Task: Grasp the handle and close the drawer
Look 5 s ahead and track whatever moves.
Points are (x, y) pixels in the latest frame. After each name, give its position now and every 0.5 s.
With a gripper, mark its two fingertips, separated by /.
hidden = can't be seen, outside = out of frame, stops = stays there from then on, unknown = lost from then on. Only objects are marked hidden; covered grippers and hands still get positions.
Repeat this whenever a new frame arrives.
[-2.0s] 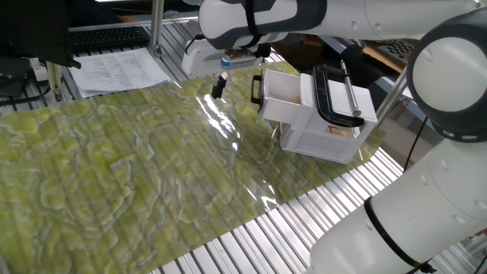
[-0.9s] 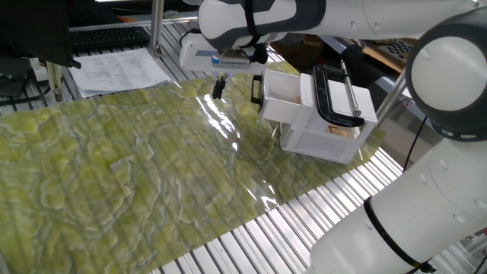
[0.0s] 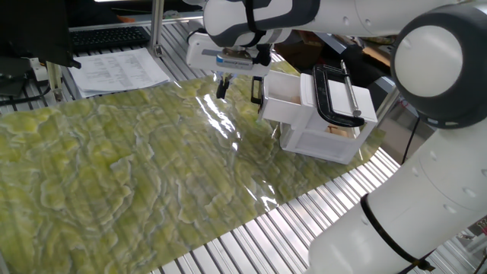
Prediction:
gripper: (220, 97)/(220, 97) (221, 98)/(221, 98) (221, 98)/(221, 98) (222, 97)/(222, 97) (223, 96)/(223, 96) (223, 96)/(223, 96) (227, 90)/(227, 90) (233, 89)/(233, 89) (238, 91)/(238, 91) (245, 98)/(245, 98) (253, 97)/(253, 97)

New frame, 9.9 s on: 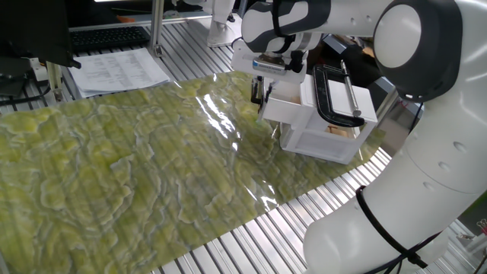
gripper: (260, 99)/(260, 99) (260, 99)/(260, 99) (274, 103)/(246, 97) (273, 105)/(246, 99) (272, 107)/(245, 101) stops

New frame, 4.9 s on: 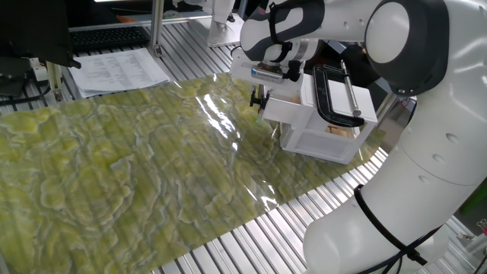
white drawer with black handle: (291, 101) (288, 100) (288, 100) (291, 101) (294, 101) (296, 101) (299, 102) (302, 103) (304, 104) stops
gripper: (271, 110)/(244, 104) (271, 110)/(244, 104) (259, 106)/(258, 106) (262, 106)/(262, 106) (264, 106)/(264, 106) (267, 106)/(267, 106) (270, 106)/(270, 106) (270, 107)/(270, 107) (276, 109)/(276, 109) stops

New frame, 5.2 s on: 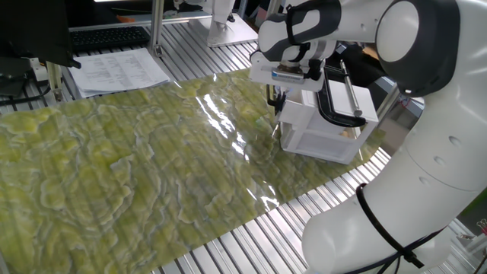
white drawer with black handle: (307, 104) (307, 105) (307, 105) (307, 105) (308, 105) (313, 106) (320, 107) (324, 108) stops
gripper: (279, 109)/(279, 109) (279, 110)/(279, 110) (279, 110)/(279, 110) (279, 110)/(279, 110) (279, 110)/(279, 110) (281, 111)/(281, 111) (292, 112)/(292, 112) (298, 116)/(298, 116) stops

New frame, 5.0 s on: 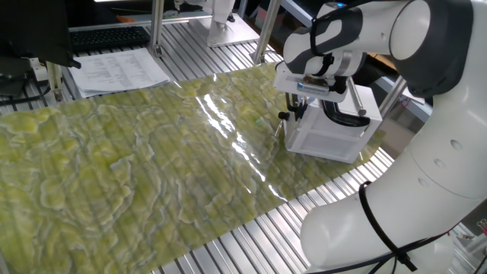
white drawer with black handle: (326, 109) (327, 109) (327, 109) (334, 109) (340, 108) (343, 107) stops
white plastic drawer cabinet: (333, 119) (334, 119) (334, 119) (339, 117) (343, 116) stops
black C-clamp: (343, 95) (343, 95) (344, 95) (350, 95) (354, 93) (356, 91) (356, 91) (357, 91) (358, 91) (362, 91) (364, 91)
gripper: (299, 117)/(299, 117) (300, 118)/(300, 118) (300, 118)/(300, 118) (309, 119)/(309, 119) (315, 119)/(315, 119) (320, 117)/(320, 117) (320, 117)/(320, 117) (320, 117)/(320, 117) (320, 117)/(320, 117) (320, 117)/(320, 117) (335, 122)/(311, 120)

